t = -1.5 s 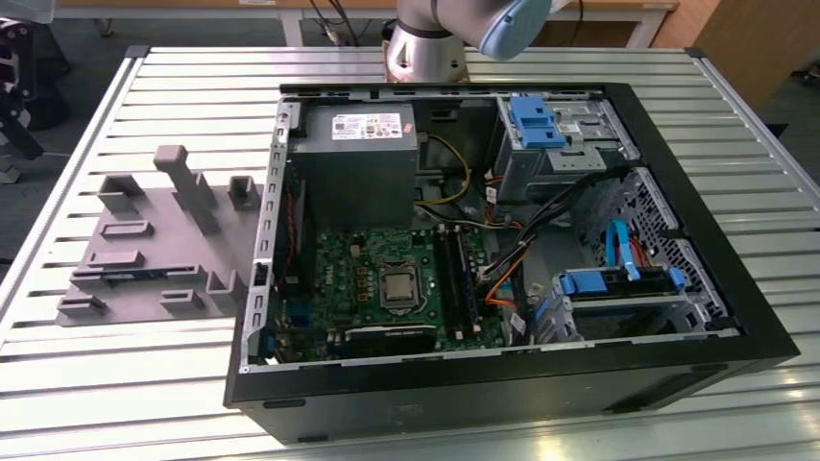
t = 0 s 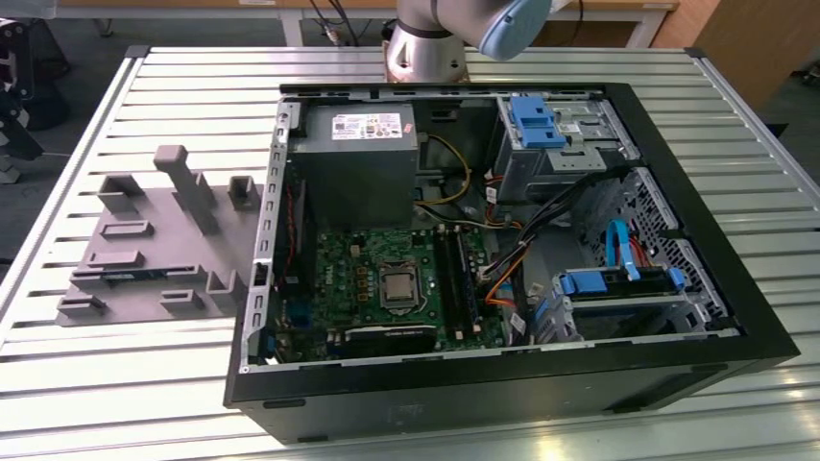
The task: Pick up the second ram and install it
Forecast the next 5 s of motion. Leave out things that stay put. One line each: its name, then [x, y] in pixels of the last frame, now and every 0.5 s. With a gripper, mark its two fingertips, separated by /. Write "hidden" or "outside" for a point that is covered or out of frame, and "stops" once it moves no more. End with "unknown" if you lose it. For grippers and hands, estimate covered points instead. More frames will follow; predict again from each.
gripper: [36, 172]/[36, 172] [36, 172]/[36, 172] [36, 172]/[35, 173] [35, 172]/[35, 173] [35, 172]/[35, 173] [35, 172]/[35, 173] [36, 172]/[35, 173] [38, 172]/[34, 179] [44, 175]/[36, 187] [49, 181]/[42, 194] [61, 186]/[49, 210]

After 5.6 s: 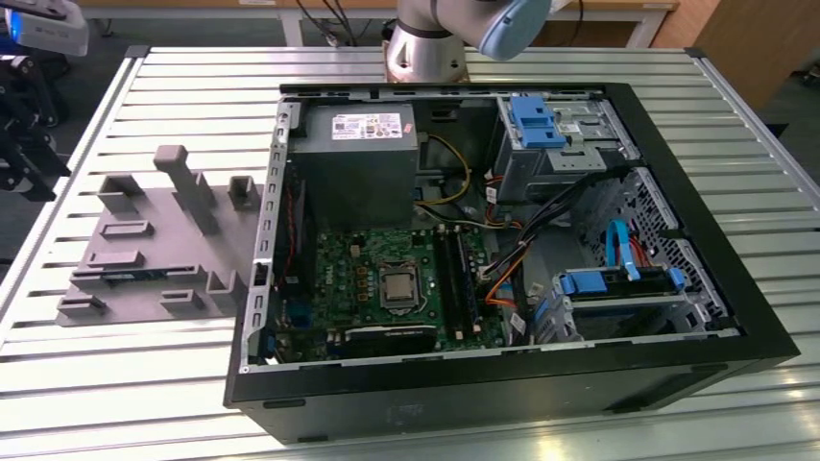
gripper: [63, 190]/[51, 214] [70, 192]/[58, 216] [74, 198]/[63, 221] [78, 203]/[67, 227] [80, 207]/[69, 230] [80, 207]/[69, 230] [81, 208]/[70, 232] stops

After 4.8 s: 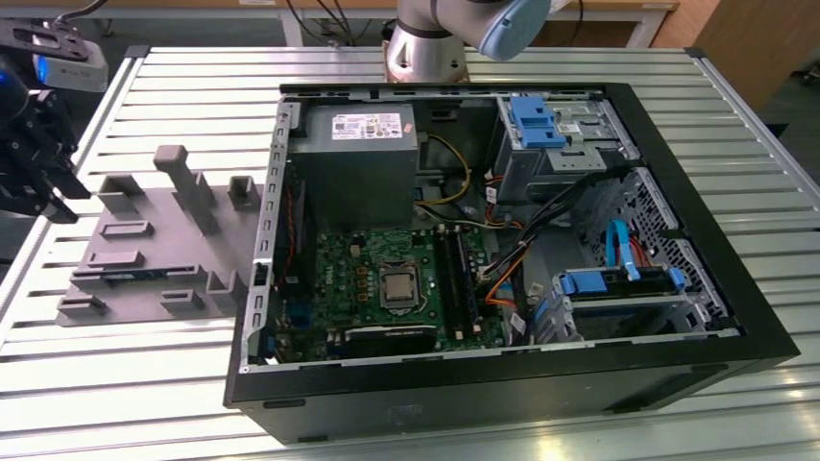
gripper: [84, 212]/[73, 235] [85, 214]/[75, 237] [85, 214]/[75, 237] [86, 214]/[75, 237] [88, 217]/[78, 240] [92, 222]/[82, 244] [95, 228]/[85, 251] [96, 232]/[86, 254] [96, 232]/[86, 254] [101, 234]/[91, 257] [106, 239]/[96, 261]

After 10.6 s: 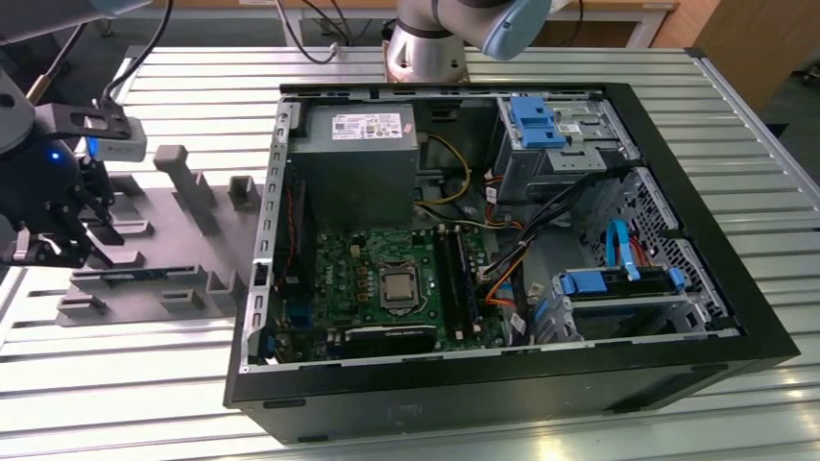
gripper: [117, 254]/[108, 277] [122, 257]/[113, 279] [125, 261]/[116, 283] [126, 262]/[117, 284] [127, 263]/[118, 285] [130, 265]/[122, 287] [132, 266]/[123, 287] stops

